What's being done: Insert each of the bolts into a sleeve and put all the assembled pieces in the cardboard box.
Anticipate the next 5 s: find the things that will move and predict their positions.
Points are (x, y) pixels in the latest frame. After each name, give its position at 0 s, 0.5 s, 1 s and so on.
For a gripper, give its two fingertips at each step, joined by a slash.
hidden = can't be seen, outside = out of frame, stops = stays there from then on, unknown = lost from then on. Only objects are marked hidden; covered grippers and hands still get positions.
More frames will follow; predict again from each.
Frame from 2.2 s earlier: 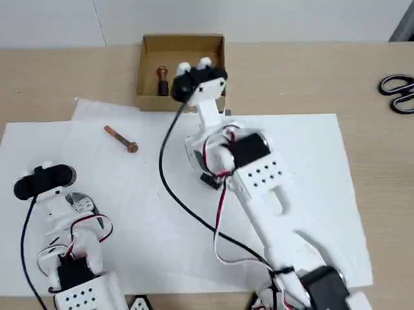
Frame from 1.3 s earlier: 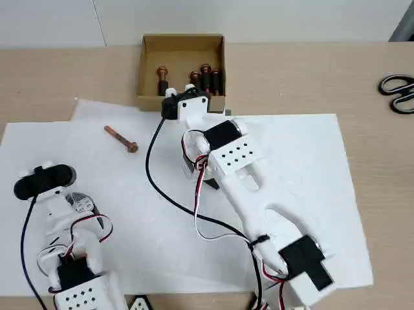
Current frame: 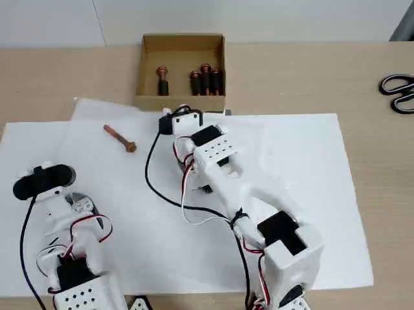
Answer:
black sleeve: (204, 183) (202, 184) (201, 182) (209, 174) (218, 169) (224, 166) (230, 163) (232, 163) stops
thin white sheet: (153, 192) (151, 191) (149, 191) (149, 191) (149, 191) (149, 191) (149, 191) (149, 191) (149, 191) (147, 189) (140, 185)
left gripper: (63, 181)/(69, 180) (63, 181)/(69, 180) (63, 181)/(69, 180) (65, 179)/(70, 177) (65, 164)/(72, 163) (64, 143)/(74, 142) (63, 121)/(75, 121) (86, 127)/(103, 130) (105, 132)/(127, 137) (110, 136)/(128, 137) (115, 140)/(125, 139)
right gripper: (195, 183)/(208, 178) (195, 183)/(207, 178) (193, 181)/(205, 176) (201, 172)/(214, 168) (211, 165)/(224, 162) (217, 162)/(230, 160) (223, 159)/(237, 157) (225, 160)/(238, 158) stops

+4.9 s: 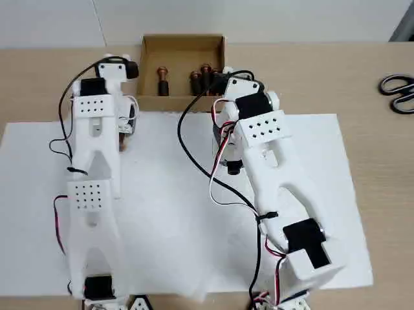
copper bolt: (119, 135) (118, 151) (117, 168) (117, 178) (118, 185) (120, 191) stops
black sleeve: (233, 164) (237, 160) (240, 157) stops
left gripper: (116, 137)/(127, 136) (111, 151)/(120, 154) (106, 166)/(113, 173) (99, 174)/(108, 183) (91, 177)/(103, 186) (83, 181)/(98, 190) (81, 166)/(99, 178) (79, 151)/(101, 166) (88, 153)/(103, 172) (102, 174)/(113, 194) (111, 181)/(118, 197)
right gripper: (226, 160)/(239, 158) (229, 156)/(243, 154) (233, 152)/(247, 151) stops

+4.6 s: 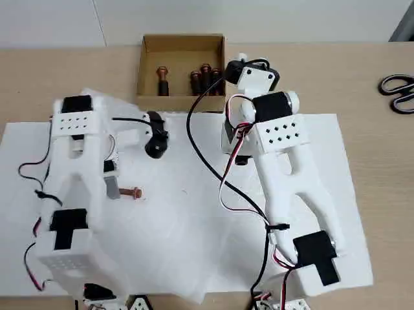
copper bolt: (120, 191) (120, 191) (120, 190) (122, 171) (125, 139) (110, 126) (99, 129) (140, 155) (160, 171) (165, 174) (171, 181)
black sleeve: (242, 155) (242, 155) (242, 155) hidden hidden hidden (235, 192) (202, 198) (187, 202) (190, 200) (193, 200)
left gripper: (105, 178)/(115, 198) (112, 181)/(119, 197) (119, 184)/(123, 196) (124, 167)/(128, 177) (127, 137)/(133, 145) (106, 122)/(117, 124) (89, 123)/(103, 118) (130, 151)/(142, 144) (151, 164)/(162, 158) (156, 167)/(167, 161) (162, 173)/(173, 170)
right gripper: (234, 150)/(248, 149) (234, 150)/(248, 149) (234, 150)/(248, 149) (240, 150)/(255, 149) (250, 149)/(266, 147) (243, 177)/(258, 171) (232, 199)/(246, 190) (197, 204)/(210, 193) (182, 206)/(195, 195) (184, 205)/(197, 194) (186, 204)/(199, 193)

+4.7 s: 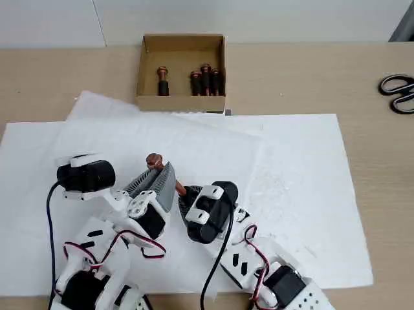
copper bolt: (166, 175) (175, 184) (184, 194) (189, 199) (195, 197) (202, 189) (220, 181) (241, 172) (248, 155) hidden hidden
black sleeve: (193, 199) (193, 200) (192, 201) (193, 202) (197, 198) (203, 190) (221, 182) (241, 174) (248, 157) hidden hidden
left gripper: (157, 168)/(169, 162) (166, 177)/(176, 176) (174, 186)/(183, 190) (172, 191)/(187, 198) (144, 185)/(177, 194) (124, 178)/(135, 179) (122, 176)/(128, 175) stops
right gripper: (186, 203)/(199, 192) (186, 204)/(199, 193) (186, 204)/(199, 193) (186, 205)/(199, 193) (189, 202)/(201, 191) (195, 193)/(208, 182) (213, 184)/(226, 175) (233, 174)/(248, 169) (240, 157)/(255, 152) (227, 111)/(240, 106) (207, 65)/(219, 60)

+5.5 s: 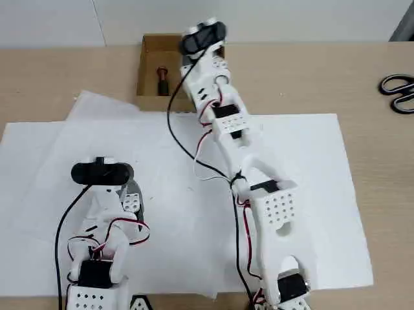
right gripper: (184, 63)/(195, 58) (176, 72)/(187, 67) (177, 67)/(196, 61) (192, 65)/(209, 60) (229, 82)/(247, 78) (265, 99)/(285, 96) (278, 131)/(294, 128) (281, 172)/(289, 170) (274, 180)/(281, 178) (272, 183)/(278, 182) (272, 183)/(278, 182)

